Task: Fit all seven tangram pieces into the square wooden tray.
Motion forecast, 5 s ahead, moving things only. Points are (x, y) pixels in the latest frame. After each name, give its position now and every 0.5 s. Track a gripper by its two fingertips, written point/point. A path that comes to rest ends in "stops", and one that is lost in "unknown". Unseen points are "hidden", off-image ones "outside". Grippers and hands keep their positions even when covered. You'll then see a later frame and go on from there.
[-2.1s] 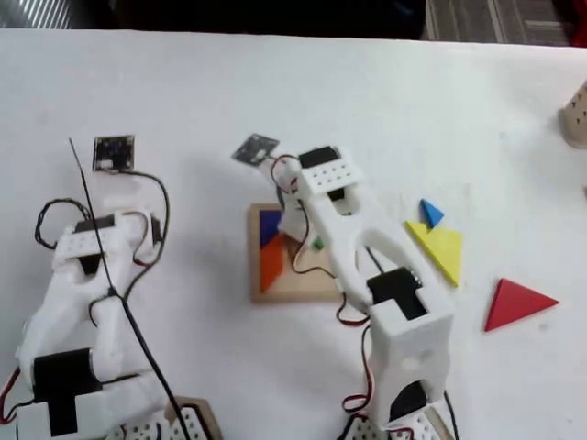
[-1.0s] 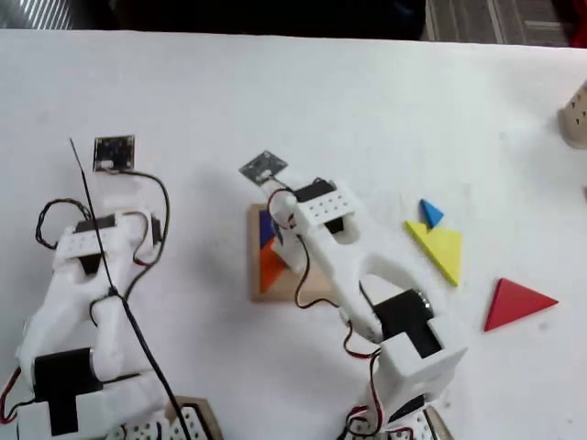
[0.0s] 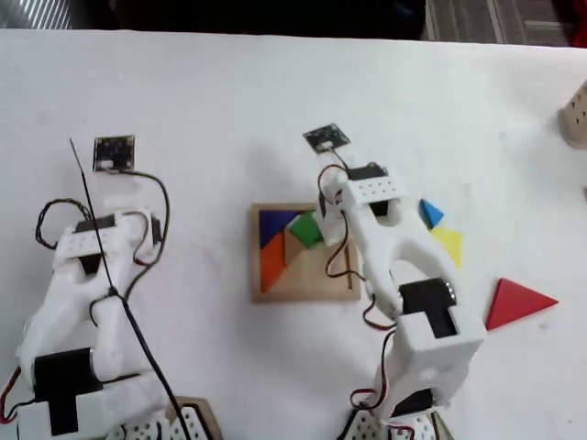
right gripper: (326, 239)/(341, 231) (314, 235)/(328, 227) (334, 229)/(348, 224) (304, 288)/(316, 280) (296, 279)/(309, 272) (306, 264)/(319, 257) (314, 255)/(327, 249) (302, 263)/(315, 257) (291, 272)/(304, 265) (287, 271)/(300, 264) (406, 275)/(421, 273)

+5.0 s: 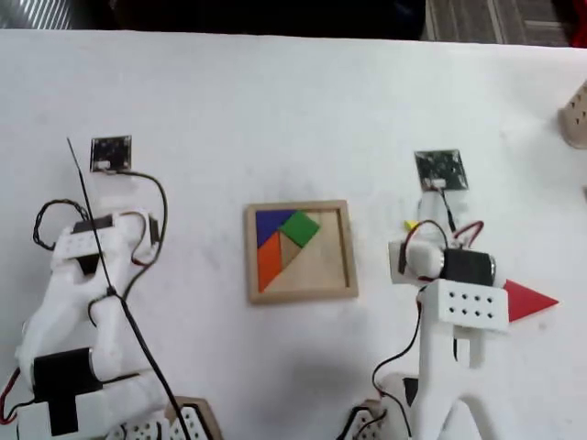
right gripper: (406, 275)/(421, 273) (446, 310)/(463, 313) (435, 276)/(458, 282) (424, 242)/(453, 251) (415, 214)/(449, 225) (412, 209)/(449, 217) (412, 209)/(449, 215) (414, 211)/(449, 216) (415, 213)/(449, 217) (406, 214)/(441, 217) (407, 209)/(438, 214)

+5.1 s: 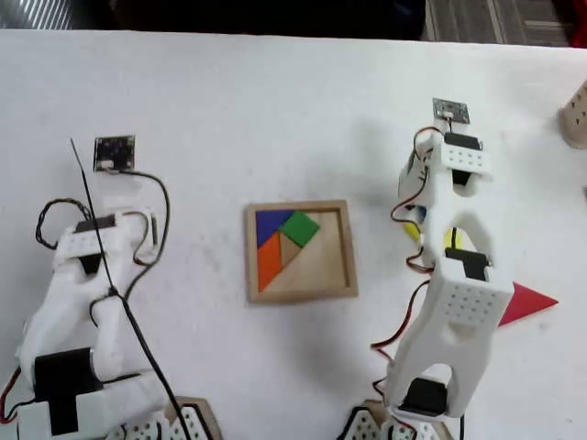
small blue triangle piece: (425, 213) (425, 213) (413, 213) (401, 213) (372, 227) (341, 250) (333, 257) (333, 257) (334, 256) hidden hidden
right gripper: (408, 207)/(437, 213) (412, 206)/(437, 213) (399, 205)/(425, 211) (387, 205)/(413, 210) (358, 220)/(383, 222) (326, 243)/(351, 242) (325, 250)/(349, 247) (327, 256)/(345, 245) (327, 260)/(344, 246) (326, 267)/(343, 251) (326, 272)/(342, 257)

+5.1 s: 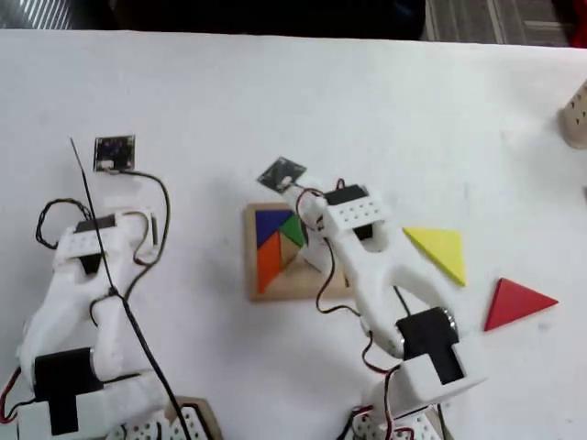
small blue triangle piece: hidden (330, 277) (335, 277) (332, 253) (329, 229) (327, 221) (327, 222) hidden (323, 222) stops
right gripper: (326, 273)/(342, 258) (317, 281)/(334, 266) (326, 279)/(342, 263) (325, 248)/(344, 245) (325, 218)/(345, 227) (328, 211)/(347, 219) (329, 224)/(344, 225) (323, 232)/(337, 231) (327, 233)/(340, 231) (329, 231)/(343, 229) (332, 223)/(345, 221)

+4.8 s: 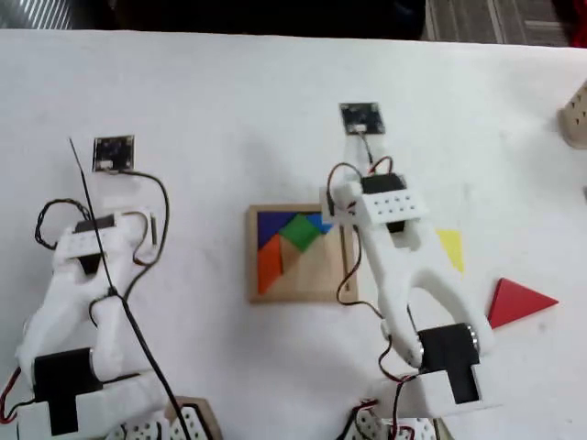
left gripper: (143, 236)/(134, 236) (143, 236)/(134, 236) (143, 236)/(134, 236) (143, 236)/(134, 236) (143, 236)/(134, 236) (143, 236)/(134, 236) (147, 238)/(138, 238) (152, 240)/(143, 239) (158, 242)/(148, 241) (165, 246)/(154, 244) (174, 250)/(161, 247)
right gripper: (330, 223)/(344, 221) (334, 224)/(347, 222) (338, 221)/(351, 219) (334, 228)/(347, 225) (329, 233)/(341, 230) (322, 235)/(335, 232) (349, 245)/(365, 243) (385, 256)/(404, 257) (420, 268)/(443, 271) (428, 265)/(454, 259) (428, 258)/(458, 239)

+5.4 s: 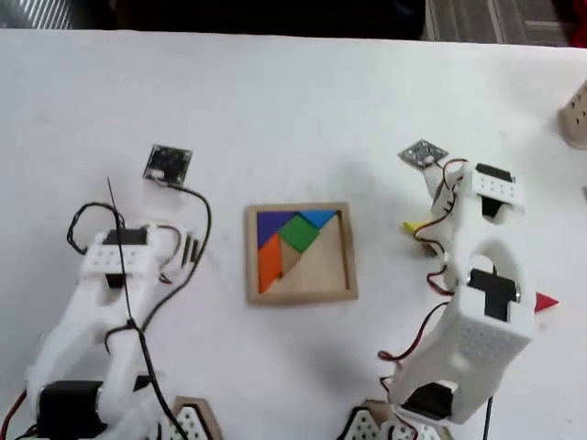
large yellow triangle piece: (444, 238) (444, 232) (444, 226) (444, 218) (444, 212) (444, 208) (443, 210) (450, 217) (464, 230) (468, 233) (467, 235)
right gripper: (428, 252)/(461, 224) (428, 241)/(459, 213) (427, 231)/(457, 204) (431, 226)/(455, 201) (438, 212)/(456, 193) (438, 205)/(455, 190) (434, 215)/(452, 197) (434, 212)/(453, 198) (447, 215)/(467, 203) (466, 228)/(485, 213) (461, 240)/(482, 223)

